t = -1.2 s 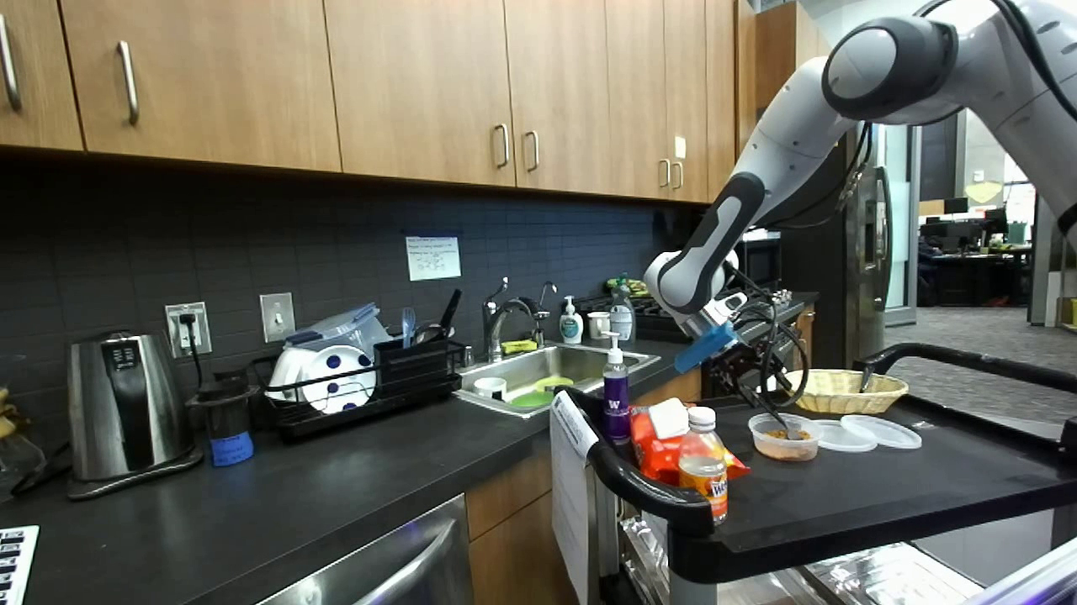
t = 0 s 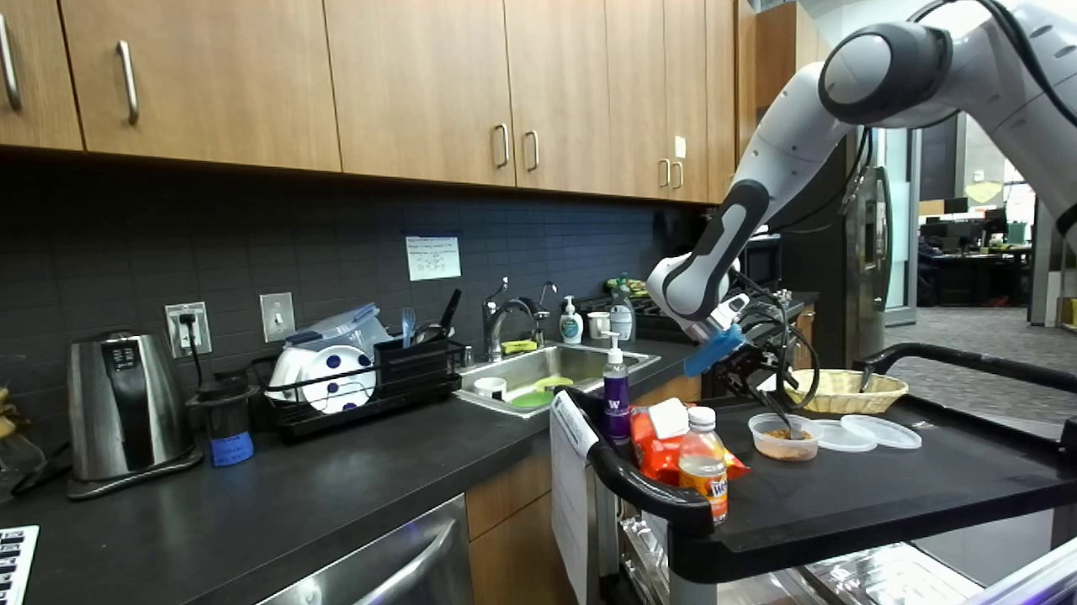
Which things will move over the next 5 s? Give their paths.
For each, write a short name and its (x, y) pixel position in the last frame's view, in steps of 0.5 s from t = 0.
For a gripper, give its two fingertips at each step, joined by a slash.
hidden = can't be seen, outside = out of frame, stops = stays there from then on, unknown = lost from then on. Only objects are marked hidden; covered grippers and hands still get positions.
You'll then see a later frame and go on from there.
gripper: (797, 386)/(769, 402) (793, 395)/(786, 399) (785, 397)/(783, 398) (779, 380)/(778, 381) (784, 365)/(782, 366) (774, 375)/(772, 375) (768, 372)/(766, 372) (776, 368)/(774, 369) (785, 367)/(783, 367) (787, 370)/(786, 371) (769, 375)/(767, 376)

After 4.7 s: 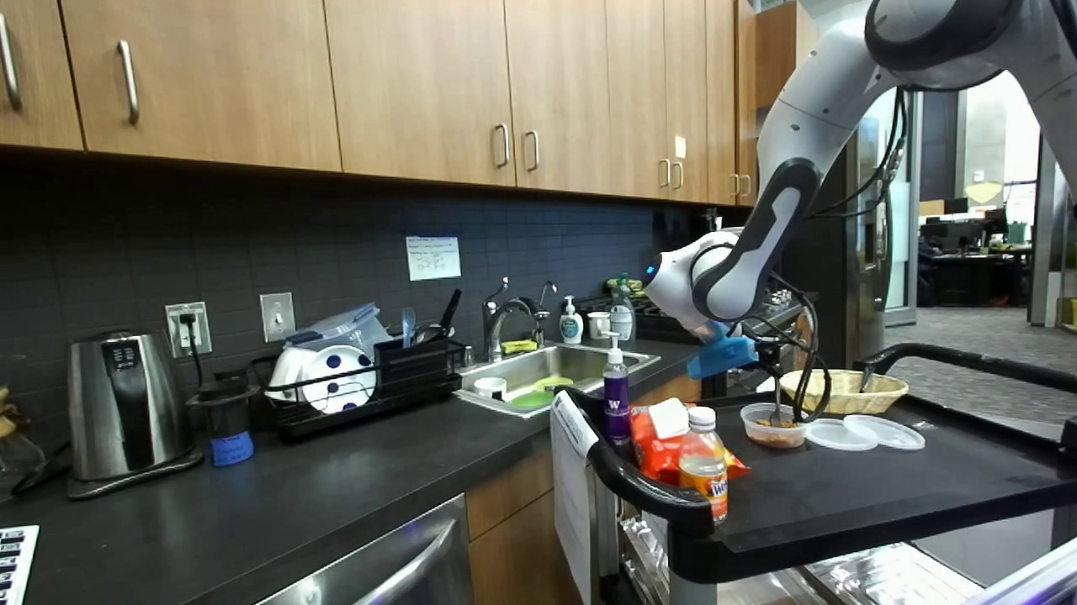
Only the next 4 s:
gripper: (780, 373)/(778, 373) (761, 374)/(759, 374) (755, 367)/(754, 367) (773, 366)/(771, 366) (772, 373)/(770, 374) (778, 375)/(758, 380) (761, 374)/(720, 381) (754, 361)/(707, 365) (760, 337)/(711, 341)

